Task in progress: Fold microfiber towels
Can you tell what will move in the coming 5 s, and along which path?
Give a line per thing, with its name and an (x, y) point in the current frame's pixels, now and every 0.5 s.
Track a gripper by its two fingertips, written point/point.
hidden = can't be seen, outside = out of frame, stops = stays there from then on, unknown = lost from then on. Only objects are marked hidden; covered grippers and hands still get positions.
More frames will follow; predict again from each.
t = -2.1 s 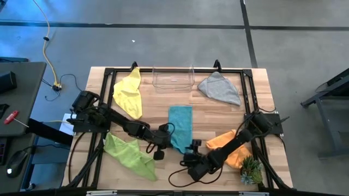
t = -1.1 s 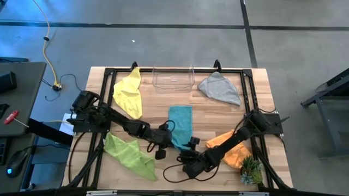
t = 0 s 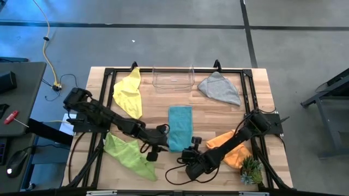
robot's left gripper: (169, 147)/(168, 150) (166, 142)/(165, 147) (166, 134)/(166, 134) (160, 132)/(160, 132) (160, 132)/(160, 132) (160, 133)/(160, 133) (160, 133)/(160, 133) (161, 129)/(161, 130) (167, 114)/(168, 119) (170, 112)/(171, 117) (172, 114)/(172, 115)
robot's right gripper: (184, 149)/(184, 149) (181, 155)/(181, 155) (180, 150)/(180, 150) (179, 130)/(179, 130) (181, 125)/(181, 124) (182, 121)/(182, 121) (182, 117)/(184, 114) (187, 112)/(189, 108) (187, 117)/(192, 114) (185, 116)/(190, 114) (187, 115)/(188, 115)

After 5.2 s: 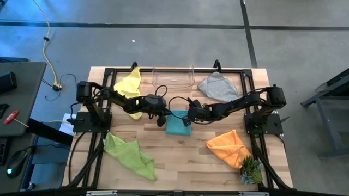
teal microfiber towel: (179, 123) (179, 119) (179, 116) (180, 114) (182, 111) (182, 111) (182, 111) (182, 111) (182, 113) (182, 115) (183, 112)
robot's left gripper: (172, 113)/(172, 113) (170, 109)/(170, 109) (169, 105)/(169, 105) (169, 109)/(170, 113) (171, 118)/(171, 120) (172, 114)/(172, 114) (174, 109)/(174, 109) (175, 110)/(175, 110) (176, 108)/(176, 108) (174, 109)/(174, 109) (173, 113)/(173, 113)
robot's right gripper: (187, 114)/(188, 114) (187, 109)/(187, 109) (189, 108)/(189, 108) (190, 105)/(190, 105) (191, 101)/(191, 101) (189, 101)/(192, 100) (185, 111)/(186, 110) (182, 121)/(182, 121) (185, 120)/(185, 120) (189, 121)/(189, 121) (191, 116)/(191, 116)

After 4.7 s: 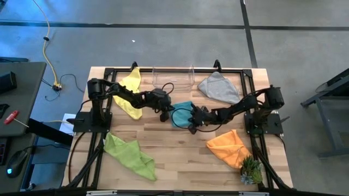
teal microfiber towel: (183, 114) (183, 117) (183, 123) (183, 124) (182, 124) (180, 125) (178, 124) (178, 124) (178, 124) (181, 121) (184, 117)
robot's left gripper: (174, 110)/(174, 110) (173, 114)/(173, 114) (172, 114)/(172, 115) (169, 113)/(169, 113) (170, 111)/(170, 115) (170, 112)/(170, 118) (172, 113)/(173, 119) (175, 114)/(175, 120) (179, 118)/(179, 122) (179, 115)/(179, 115) (182, 113)/(182, 113)
robot's right gripper: (189, 119)/(189, 119) (196, 113)/(196, 113) (195, 110)/(195, 110) (190, 117)/(194, 114) (186, 118)/(189, 115) (182, 117)/(183, 116) (180, 115)/(180, 115) (180, 116)/(180, 116) (179, 115)/(179, 114) (188, 112)/(190, 106) (197, 116)/(200, 110)

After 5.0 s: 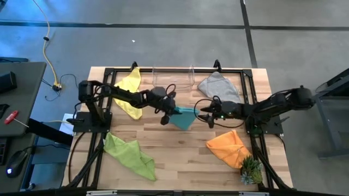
teal microfiber towel: (184, 117) (186, 115) (185, 113) (183, 112) (180, 110) (178, 112) (181, 111) (182, 113) (183, 116) (184, 118) (185, 120)
robot's left gripper: (182, 113)/(182, 113) (184, 112)/(184, 112) (181, 109)/(181, 113) (182, 109)/(181, 112) (180, 103)/(179, 104) (174, 104)/(174, 104) (172, 97)/(173, 101) (171, 102)/(171, 104) (170, 106)/(170, 106) (169, 109)/(169, 109) (171, 113)/(171, 113)
robot's right gripper: (197, 116)/(200, 110) (192, 116)/(193, 110) (192, 112)/(192, 112) (192, 111)/(192, 111) (188, 110)/(188, 110) (184, 110)/(184, 110) (189, 109)/(189, 109) (195, 113)/(198, 111) (187, 116)/(187, 115) (189, 130)/(189, 130) (188, 119)/(189, 116)

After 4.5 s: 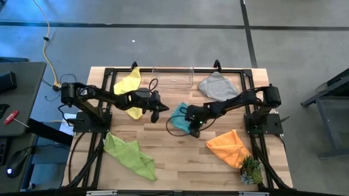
teal microfiber towel: (184, 118) (185, 120) (187, 122) (189, 125) (183, 121) (182, 121) (182, 120) (182, 120) (181, 121) stops
robot's left gripper: (169, 109)/(169, 109) (171, 113)/(171, 113) (168, 114)/(168, 114) (168, 114)/(168, 114) (166, 117)/(166, 117) (170, 121)/(170, 121) (170, 122)/(170, 122) (168, 119)/(168, 121) (166, 113)/(168, 116) (168, 110)/(170, 115) (168, 109)/(169, 114)
robot's right gripper: (189, 130)/(189, 130) (188, 119)/(189, 116) (184, 118)/(185, 113) (183, 117)/(183, 116) (179, 113)/(179, 113) (176, 111)/(176, 111) (174, 111)/(174, 111) (174, 107)/(176, 103) (192, 113)/(196, 111) (187, 112)/(191, 111) (184, 110)/(184, 109)

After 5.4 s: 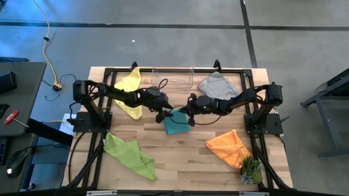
teal microfiber towel: (177, 122) (175, 116) (174, 110) (174, 97) (175, 90) (175, 89) (175, 89) (176, 90) (175, 91) (173, 84) (170, 78)
robot's left gripper: (173, 109)/(173, 116) (172, 113)/(172, 119) (171, 108)/(171, 108) (171, 97)/(171, 97) (173, 90)/(173, 90) (173, 89)/(173, 89) (174, 90)/(174, 90) (174, 90)/(174, 90) (175, 93)/(175, 93) (174, 90)/(174, 90) (168, 77)/(168, 80)
robot's right gripper: (178, 111)/(178, 111) (177, 110)/(177, 110) (179, 105)/(180, 101) (179, 96)/(181, 89) (183, 87)/(183, 80) (180, 85)/(179, 80) (181, 89)/(178, 84) (178, 86)/(177, 80) (180, 92)/(177, 85) (178, 96)/(176, 91) (175, 76)/(175, 76)

